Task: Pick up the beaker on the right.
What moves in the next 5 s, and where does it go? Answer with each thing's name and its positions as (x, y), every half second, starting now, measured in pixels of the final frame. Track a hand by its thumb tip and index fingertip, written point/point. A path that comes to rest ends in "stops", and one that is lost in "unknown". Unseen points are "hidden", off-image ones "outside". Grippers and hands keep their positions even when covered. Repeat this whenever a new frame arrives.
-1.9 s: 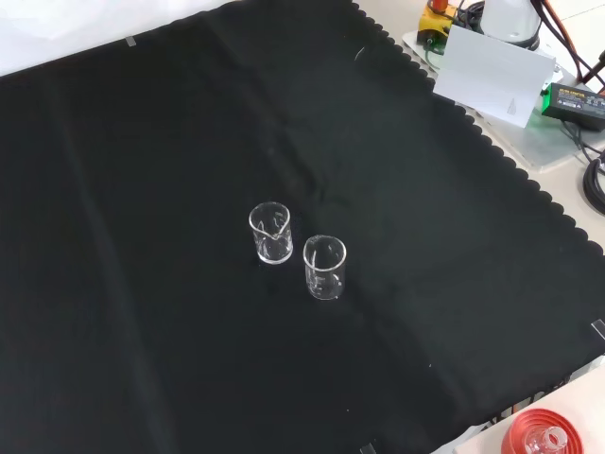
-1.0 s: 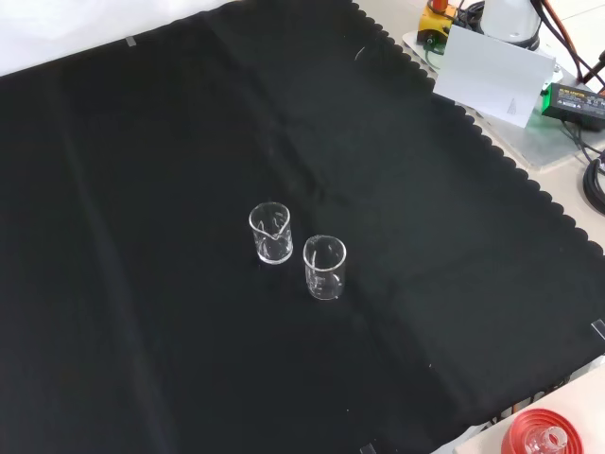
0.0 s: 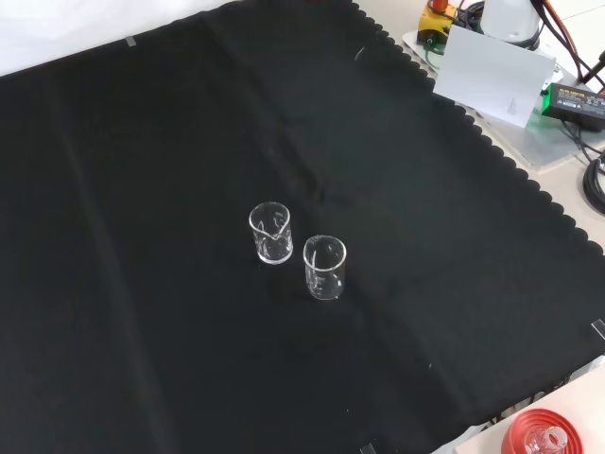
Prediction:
white and black robot hand: outside outside (271, 36)/(223, 30) (263, 69)/(211, 64) (262, 93)/(206, 87) (267, 130)/(209, 131) (262, 144)/(208, 152) (272, 167)/(212, 175) (278, 186)/(218, 199) (280, 182)/(220, 194) (282, 187)/(222, 200)

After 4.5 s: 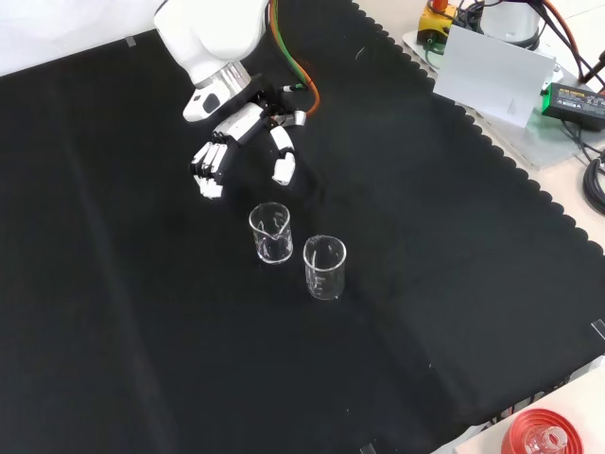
white and black robot hand: (280, 182)/(220, 194) (282, 187)/(222, 200) (285, 192)/(225, 207) (287, 197)/(227, 213) (291, 201)/(231, 219) (296, 206)/(234, 225) (300, 211)/(238, 231) (300, 215)/(239, 236) (300, 220)/(240, 242) (301, 220)/(240, 243) (301, 226)/(244, 249)

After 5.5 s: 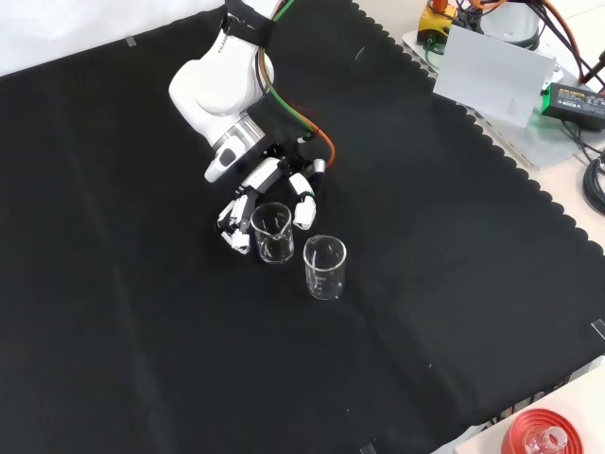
clear glass beaker: (273, 233) (274, 233) (275, 233) (275, 231) (276, 229) (273, 221) (271, 213) (275, 211) (276, 208) (276, 204) (276, 200)
white and black robot hand: (301, 226)/(246, 249) (301, 228)/(248, 250) (302, 228)/(250, 248) (302, 228)/(252, 244) (302, 227)/(255, 240) (299, 219)/(253, 232) (298, 211)/(252, 224) (301, 208)/(257, 223) (302, 205)/(258, 221) (302, 201)/(258, 218) (302, 198)/(258, 214)

